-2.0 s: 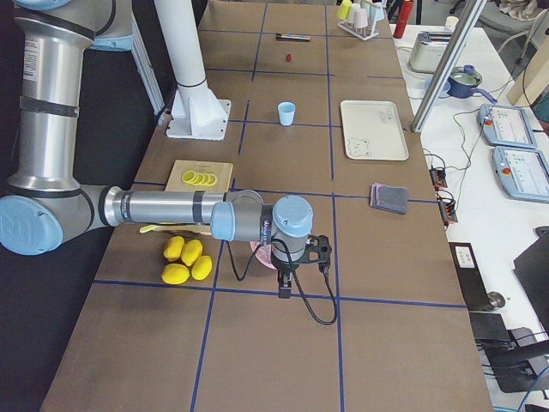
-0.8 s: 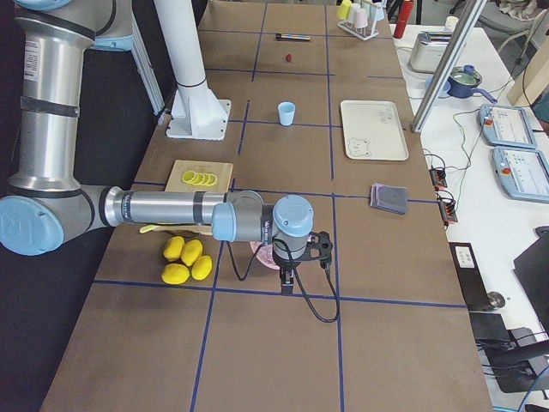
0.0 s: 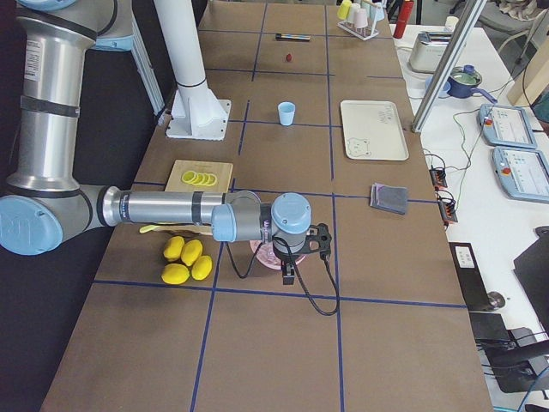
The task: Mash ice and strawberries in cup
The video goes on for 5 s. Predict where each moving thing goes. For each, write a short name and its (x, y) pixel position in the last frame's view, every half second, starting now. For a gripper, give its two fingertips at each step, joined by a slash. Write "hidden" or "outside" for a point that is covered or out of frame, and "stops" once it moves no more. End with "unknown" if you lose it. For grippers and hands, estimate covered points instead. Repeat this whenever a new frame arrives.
clear ice cube: hidden hidden (286, 251) (286, 251) (286, 251) (286, 251) (288, 246) (295, 232) (301, 218) (296, 175) (290, 128)
robot's right gripper: (285, 247)/(287, 276) (291, 229)/(291, 256) (289, 220)/(290, 245) (287, 221)/(285, 243) (289, 226)/(287, 247) (288, 231)/(286, 250) (288, 237)/(286, 250) (289, 238)/(288, 245) (304, 207)/(304, 214) (306, 157)/(306, 164) (291, 114)/(292, 120)

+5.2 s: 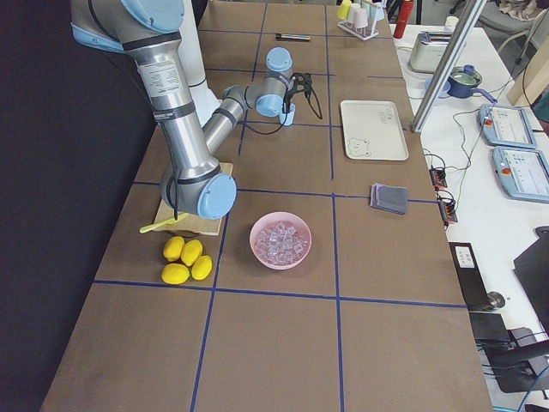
clear ice cube: (268, 242) (268, 242) (268, 242) (268, 242) (268, 242) (268, 242) (268, 242) (268, 242) (268, 242) (271, 231) (277, 213)
robot's right gripper: (287, 106)/(287, 111) (282, 100)/(282, 105) (284, 100)/(283, 105) (288, 94)/(287, 108) (296, 120)/(294, 136) (285, 177)/(279, 194) (275, 215)/(266, 231) (274, 225)/(264, 241) (277, 227)/(268, 242) (279, 229)/(271, 242) (278, 231)/(274, 236)

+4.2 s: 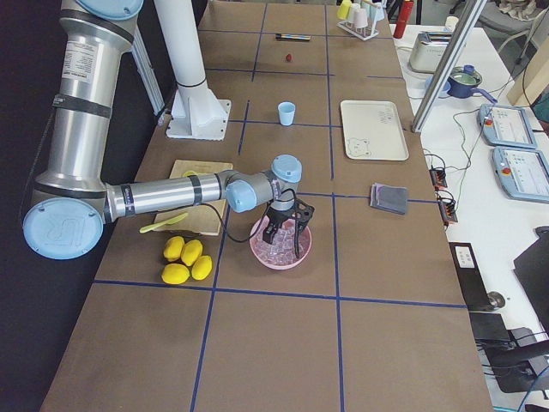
clear ice cube: (268, 242) (274, 224) (280, 206) (285, 182) (287, 133) hidden hidden hidden hidden hidden hidden
robot's right gripper: (278, 227)/(269, 242) (278, 231)/(273, 240) (280, 224)/(277, 230) (295, 172)/(292, 178) (292, 114)/(290, 120) (288, 97)/(285, 101) (287, 99)/(284, 104) (293, 92)/(285, 107) (306, 112)/(295, 130) (294, 172)/(287, 193) (287, 213)/(284, 238)

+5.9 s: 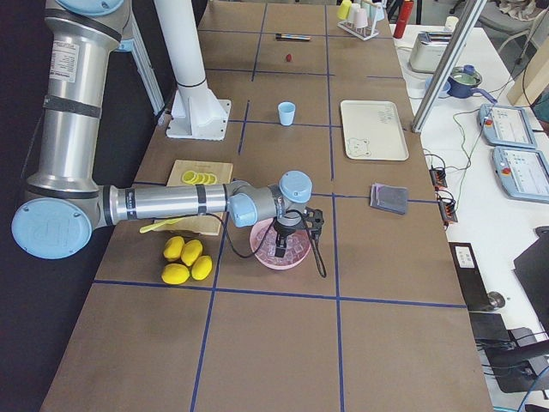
clear ice cube: (276, 257) (276, 257) (276, 257) (276, 257) (276, 257) (283, 235) (297, 193) (311, 151) (292, 122) (280, 102) hidden
robot's right gripper: (282, 229)/(278, 253) (279, 234)/(276, 257) (279, 237)/(275, 256) (277, 241)/(275, 256) (277, 243)/(274, 255) (277, 243)/(276, 249) (300, 201)/(300, 208) (313, 136)/(311, 142) (293, 105)/(290, 109) (285, 100)/(283, 104) (287, 99)/(282, 107)

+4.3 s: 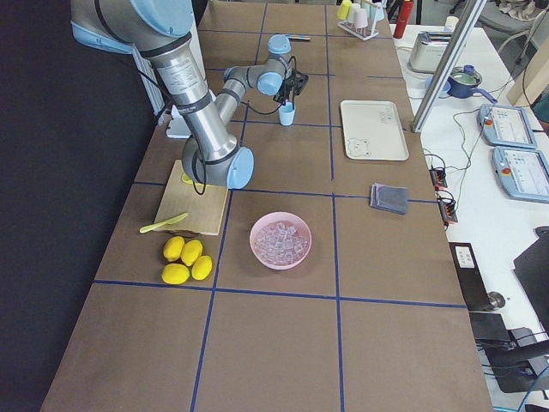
robot's left gripper: outside/(297, 2) outside/(296, 3) (301, 10)/(296, 14) (299, 33)/(297, 40) (295, 47)/(294, 54) (290, 50)/(288, 58) (288, 52)/(287, 60) (289, 53)/(287, 61) (290, 55)/(289, 60) (290, 56)/(290, 59) (294, 66)/(295, 67)
robot's right gripper: (286, 101)/(283, 105) (285, 100)/(282, 105) (293, 95)/(284, 108) (307, 114)/(297, 131) (307, 131)/(299, 149) (308, 132)/(301, 151) (308, 132)/(301, 151) (309, 132)/(301, 151) (308, 131)/(301, 150) (309, 131)/(302, 150) (313, 151)/(306, 172)

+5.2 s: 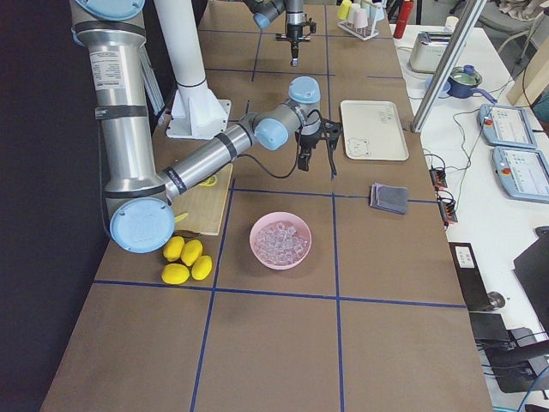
red strawberry: (294, 64) (287, 91) (289, 98) hidden hidden hidden hidden hidden hidden hidden hidden
robot's left gripper: (291, 75)/(292, 76) (286, 93)/(287, 95) (288, 98)/(290, 100) (291, 98)/(293, 101) (291, 92)/(295, 97) (297, 67)/(297, 73) (305, 34)/(302, 42) (305, 22)/(304, 28) (307, 25)/(306, 31) (308, 31)/(308, 37) (305, 36)/(305, 43)
robot's right gripper: (313, 163)/(307, 185) (311, 179)/(307, 202) (311, 179)/(307, 202) (310, 179)/(306, 202) (310, 181)/(306, 204) (309, 184)/(305, 208) (310, 193)/(306, 217) stops

